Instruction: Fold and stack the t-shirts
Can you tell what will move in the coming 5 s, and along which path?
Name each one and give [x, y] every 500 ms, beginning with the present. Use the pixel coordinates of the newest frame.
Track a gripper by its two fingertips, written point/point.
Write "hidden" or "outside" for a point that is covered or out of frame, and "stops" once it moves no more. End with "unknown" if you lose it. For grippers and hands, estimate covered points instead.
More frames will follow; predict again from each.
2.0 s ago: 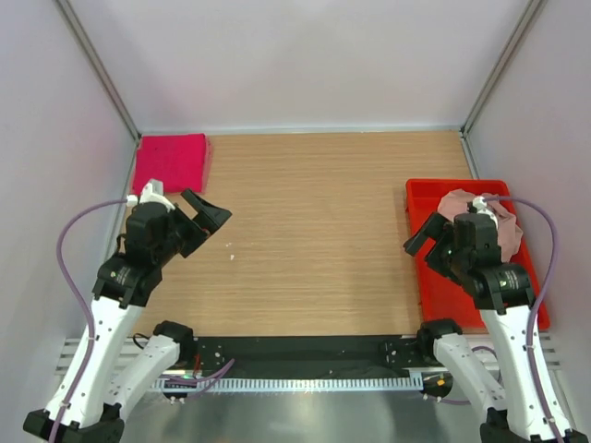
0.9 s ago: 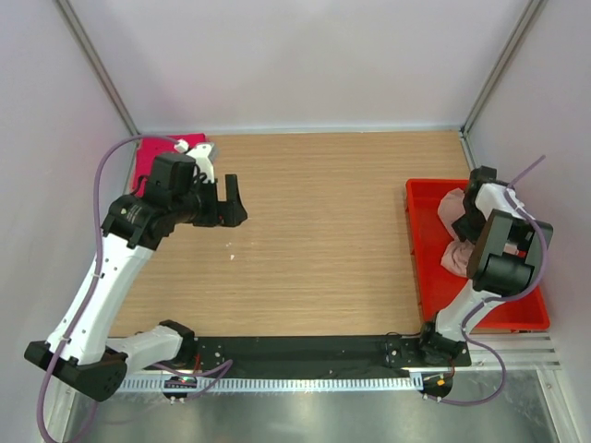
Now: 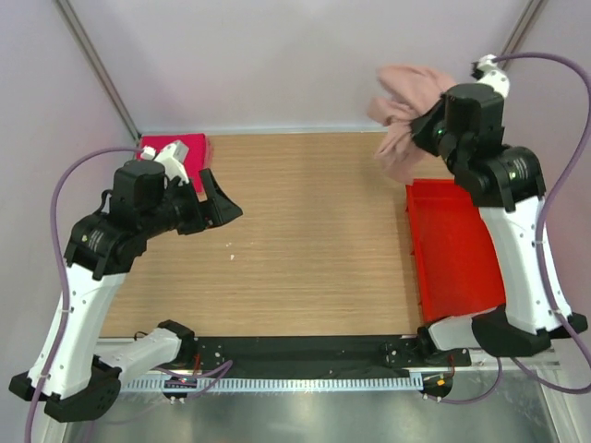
dusty pink t-shirt: [411, 118] [288, 225] [263, 278] [263, 278] [267, 273] [280, 254] [289, 248] [259, 225] [195, 232] [263, 260] [261, 260]
robot's left gripper: [214, 216]/[241, 209] [206, 229]/[237, 219] [234, 273]/[260, 265] [245, 262]/[265, 260] [256, 251]/[257, 251] [235, 208]/[235, 208] [223, 205]/[223, 205] [203, 157]/[204, 157] [208, 134]/[208, 134] [310, 195]/[330, 194] [217, 213]/[239, 208]
robot's right gripper: [415, 124]/[417, 125] [326, 246]/[351, 245] [321, 279]/[341, 278] [304, 276]/[318, 274] [312, 266]/[312, 266] [305, 239]/[305, 239] [331, 229]/[331, 229] [297, 225]/[297, 225] [241, 236]/[244, 235] [344, 254]/[363, 257] [275, 259]/[295, 255]

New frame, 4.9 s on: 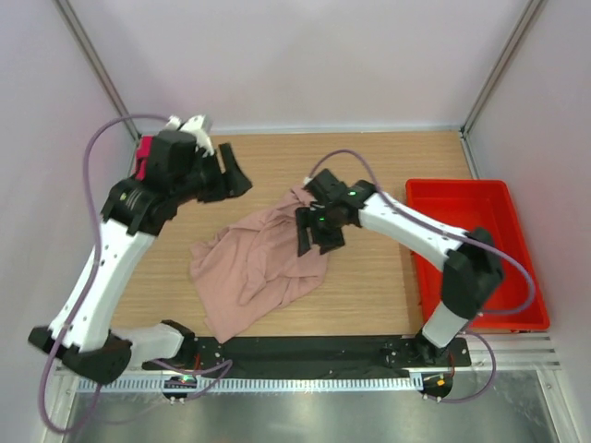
dusty pink t-shirt: [261, 260] [261, 261] [264, 259] [275, 256] [275, 256] [270, 238] [268, 237] [281, 240] stops
robot's left gripper: [231, 187]/[253, 184] [184, 258]/[206, 249] [217, 260]/[236, 253] [233, 248]/[255, 242] [239, 259]/[249, 254] [228, 224]/[242, 217] [225, 238]/[243, 230] [217, 281]/[234, 270] [216, 299]/[226, 291] [206, 302]/[217, 293] [213, 294]/[213, 294]
robot's right gripper: [299, 255]/[319, 253] [255, 289]/[265, 285] [339, 223]/[339, 223] [361, 252]/[376, 253] [336, 238]/[350, 238] [325, 250]/[339, 249] [341, 272]/[348, 271] [376, 277]/[377, 277] [371, 273]/[372, 273] stops

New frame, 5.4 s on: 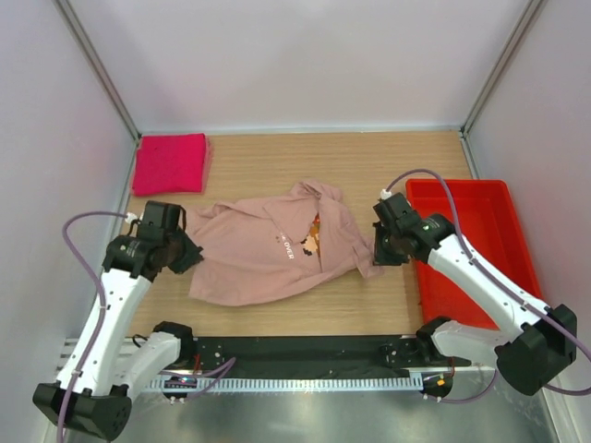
dusty pink t-shirt: [278, 244] [282, 232] [282, 232] [282, 232] [282, 232] [281, 232] [278, 237] [276, 239] [276, 239] [278, 238] [281, 237]
robot's left gripper: [201, 257]/[201, 257] [206, 234]/[219, 227] [197, 254]/[204, 250] [204, 255]/[209, 252] [205, 256]/[210, 254] [206, 249]/[206, 249] [209, 288]/[209, 288] [212, 303]/[217, 299] [210, 310]/[220, 299] [219, 304]/[219, 303] [206, 265]/[207, 265]
robot's right gripper: [376, 262]/[377, 262] [367, 245]/[367, 245] [366, 246]/[366, 246] [368, 252]/[368, 252] [367, 253]/[368, 253] [368, 254]/[368, 254] [371, 261]/[372, 261] [370, 265]/[371, 265] [369, 265]/[369, 265] [368, 266]/[368, 266] [359, 279]/[370, 280]

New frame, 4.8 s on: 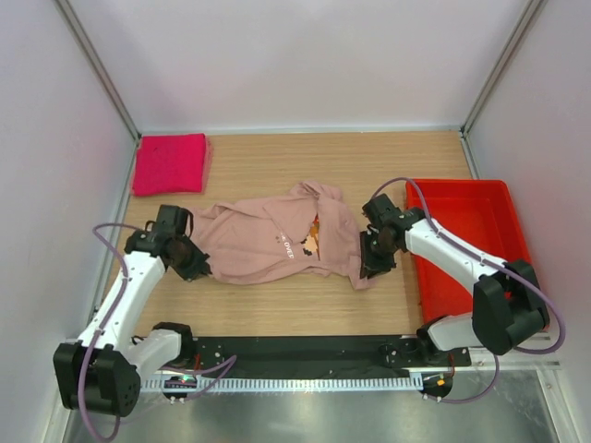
robot's left gripper: [209, 273]/[209, 273] [213, 282]/[213, 282] [212, 277]/[212, 277] [208, 271]/[209, 271] [208, 268]/[208, 268] [209, 269]/[209, 268] [209, 269]/[209, 268] [209, 269]/[209, 269] [209, 269]/[209, 269] [209, 272]/[209, 272] [190, 267]/[190, 266]
robot's right gripper: [362, 276]/[367, 276] [359, 274]/[372, 274] [367, 279]/[369, 279] [372, 282]/[372, 282] [373, 292]/[373, 292] [381, 305]/[390, 307] [373, 295]/[390, 303] [374, 301]/[390, 311] [379, 306]/[390, 314] [385, 302]/[385, 302] [390, 231]/[390, 231]

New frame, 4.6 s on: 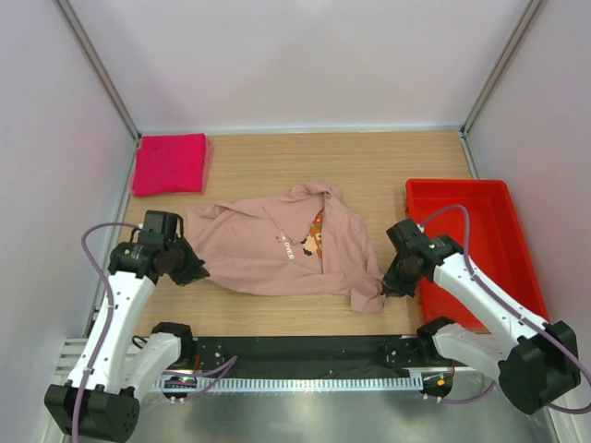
dusty pink t-shirt: [287, 246] [283, 236] [284, 239] [284, 242] [282, 243] [290, 233] [296, 231] [295, 237] [294, 241] [290, 235] [289, 230]
robot's left gripper: [207, 273]/[207, 273] [187, 266]/[187, 266] [194, 273]/[194, 273] [233, 303]/[233, 303] [220, 322]/[222, 320] [232, 293]/[232, 292] [257, 306]/[257, 306] [279, 318]/[293, 316] [256, 274]/[263, 271] [238, 268]/[243, 266] [211, 232]/[223, 228]
robot's right gripper: [384, 293]/[384, 293] [393, 222]/[393, 222] [401, 202]/[401, 202] [399, 235]/[399, 235] [395, 235]/[395, 235] [410, 163]/[410, 163] [418, 168]/[418, 168] [416, 170]/[416, 170] [406, 181]/[406, 181] [396, 192]/[396, 192] [394, 201]/[394, 201]

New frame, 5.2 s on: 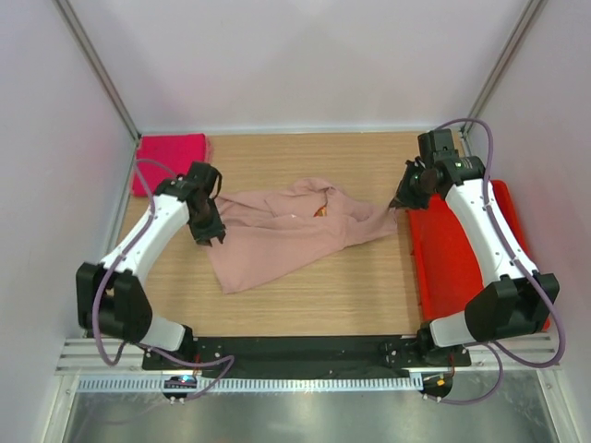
dusty pink t-shirt: [290, 230] [288, 230] [288, 230] [288, 231] [287, 231] [286, 231] [286, 231] [286, 231] [287, 231] [292, 223] [288, 200]
robot's left gripper: [214, 244]/[221, 242] [226, 282]/[229, 281] [229, 284]/[230, 283] [225, 281]/[233, 278] [232, 279]/[245, 281] [222, 292]/[241, 292] [224, 294]/[239, 291] [223, 297]/[238, 294] [232, 296]/[234, 295] [226, 262]/[227, 262] [196, 195]/[196, 195]
robot's right gripper: [393, 205]/[393, 205] [390, 211]/[390, 211] [390, 211]/[390, 211] [389, 213]/[389, 213] [388, 214]/[388, 214] [387, 217]/[387, 217] [386, 217]/[386, 217] [386, 217]/[386, 217] [386, 217]/[386, 217] [386, 207]/[386, 207] [394, 147]/[394, 147]

